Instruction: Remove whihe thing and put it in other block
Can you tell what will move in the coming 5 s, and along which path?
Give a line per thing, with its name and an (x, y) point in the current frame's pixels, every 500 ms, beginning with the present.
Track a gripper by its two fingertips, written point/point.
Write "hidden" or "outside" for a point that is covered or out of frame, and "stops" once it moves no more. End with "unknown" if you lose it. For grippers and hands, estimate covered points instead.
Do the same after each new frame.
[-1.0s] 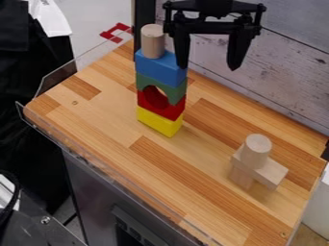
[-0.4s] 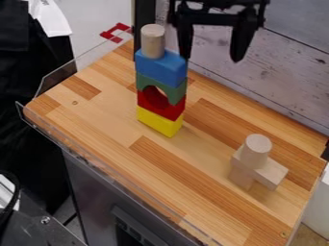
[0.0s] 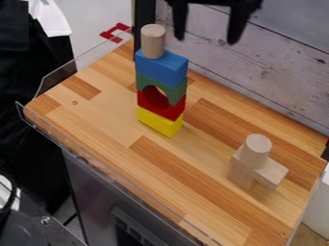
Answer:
pale wooden cylinder: (153, 41) (153, 41) (153, 41) (152, 41) (148, 36) (188, 54) (246, 92) (273, 106) (271, 111) (268, 115) (259, 123)
black robot gripper: (179, 40)/(232, 43) (149, 37)/(200, 41) (119, 35)/(169, 38) (124, 45)/(167, 48) (131, 44)/(163, 45) (169, 61)/(204, 66) (225, 96)/(260, 107) (252, 109)/(285, 123) (249, 114)/(283, 128) (246, 119)/(279, 134) (237, 125)/(270, 140)

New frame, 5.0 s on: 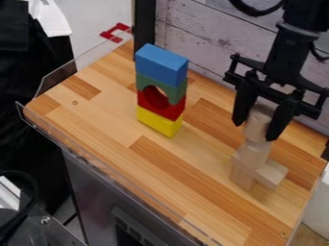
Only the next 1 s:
pale wooden cylinder: (259, 123) (260, 128) (261, 131)
black robot gripper: (237, 125)/(270, 140) (238, 129)/(272, 145) (237, 128)/(277, 146)

